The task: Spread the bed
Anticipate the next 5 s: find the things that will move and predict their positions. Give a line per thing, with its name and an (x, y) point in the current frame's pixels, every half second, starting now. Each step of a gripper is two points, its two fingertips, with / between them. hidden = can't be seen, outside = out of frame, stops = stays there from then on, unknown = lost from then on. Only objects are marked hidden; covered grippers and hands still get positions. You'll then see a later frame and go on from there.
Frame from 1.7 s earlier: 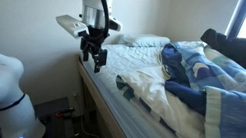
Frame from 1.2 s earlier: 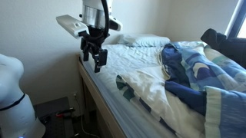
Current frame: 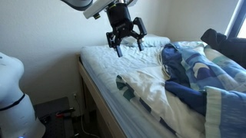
gripper: (141, 50)/(122, 56) (171, 48)/(147, 60) (202, 56)/(169, 70) (229, 67)/(185, 81) (237, 77)/(187, 90) (234, 83)/(184, 94) outside/(193, 101) outside/(206, 113) outside/(229, 116) (242, 108)/(234, 109) (216, 75)/(210, 77)

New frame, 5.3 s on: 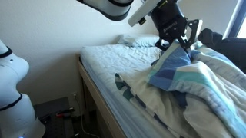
blue plaid blanket: (203, 79) (195, 81) (187, 83) (181, 81) (178, 80) (177, 79) stops
white duvet with striped edge: (163, 100) (160, 100) (157, 100) (155, 100) (153, 99) (153, 99) (153, 98) (152, 98) (150, 96) (148, 94) (148, 94)
black jacket: (228, 51) (225, 55) (222, 59) (220, 59) (218, 60) (218, 60) (217, 60) (217, 61) (216, 61) stops
gripper: (190, 60)/(186, 62) (160, 50)/(157, 51) (144, 45)/(141, 45) (135, 42)/(133, 43) (129, 40)/(127, 41) (126, 39)/(124, 40) (126, 40)/(125, 41) (127, 42)/(125, 43) (124, 43)/(123, 43) (118, 44)/(116, 44) (115, 44)/(114, 44)

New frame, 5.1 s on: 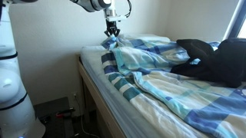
blue plaid blanket: (176, 81) (175, 80) (174, 79) (173, 78) (173, 78) (173, 78) (173, 79) (172, 78) stops
white duvet with striped edge: (148, 94) (147, 92) (146, 91) (146, 91) stops
black jacket: (215, 62) (214, 63) (213, 64) (212, 63) (212, 63) (212, 63) (212, 63) (211, 63) (209, 63) stops
gripper: (115, 42)/(114, 43) (111, 37)/(109, 37) (108, 36)/(107, 36) (106, 33)/(105, 33) (106, 34)/(105, 34) (106, 34)/(105, 35) (106, 38)/(105, 38) (104, 38)/(103, 38) (101, 38)/(101, 38) stops

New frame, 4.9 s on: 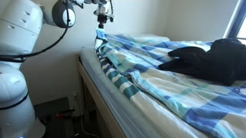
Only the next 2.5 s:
gripper: (100, 38)/(100, 38) (99, 38)/(99, 38) (91, 34)/(92, 34) (80, 31)/(82, 32) (83, 30)/(84, 31) (85, 29)/(84, 29)

